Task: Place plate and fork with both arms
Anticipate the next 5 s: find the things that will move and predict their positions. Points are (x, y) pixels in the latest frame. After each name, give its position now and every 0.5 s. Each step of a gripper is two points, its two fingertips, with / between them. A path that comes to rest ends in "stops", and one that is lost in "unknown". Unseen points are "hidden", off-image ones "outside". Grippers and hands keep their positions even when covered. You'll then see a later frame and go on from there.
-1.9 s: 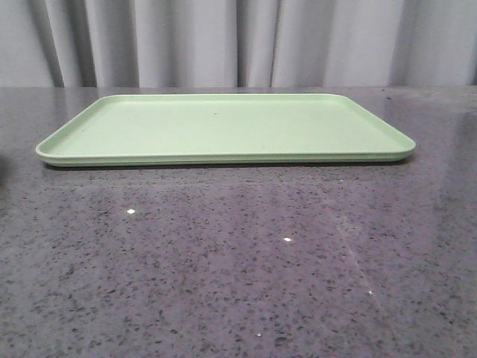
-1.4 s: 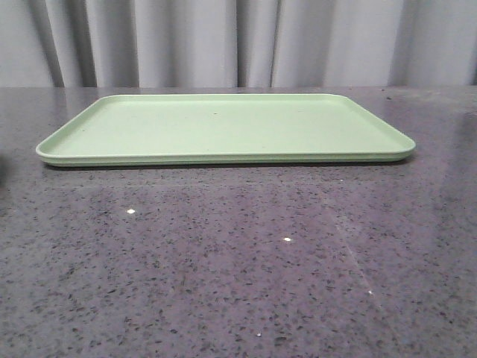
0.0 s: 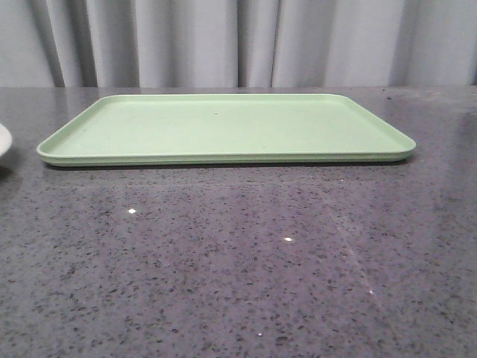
pale pink plate: (1, 139) (28, 56) (149, 57) (215, 91) (217, 110) (217, 117) stops
yellow fork: hidden (40, 37) (172, 54) (243, 88) (243, 108) (243, 115) stops
light blue spoon: hidden (6, 25) (135, 51) (206, 89) (208, 109) (210, 115) stops
robot's left gripper: outside outside (67, 53)/(69, 52) (153, 105)/(155, 104) (154, 122)/(155, 121) (146, 127)/(163, 118) (116, 76)/(137, 68) outside/(13, 25) outside outside outside
robot's right gripper: outside outside outside outside outside outside outside outside outside/(456, 11) (331, 19)/(377, 26) (253, 84)/(295, 88)

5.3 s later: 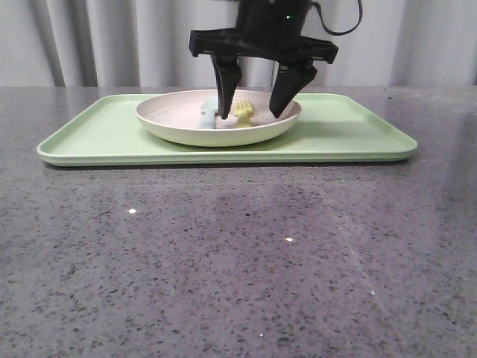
yellow fork: (243, 116) (249, 113) (275, 81) (310, 53) (349, 73) (342, 101) (337, 116) (333, 128) stops
robot's right gripper: (244, 127)/(284, 128) (254, 138)/(274, 138) (263, 133)/(269, 133) (336, 73)/(343, 72) (362, 94)/(369, 94) (349, 121)/(363, 121) (352, 99)/(372, 99) (400, 10)/(423, 13) outside outside outside

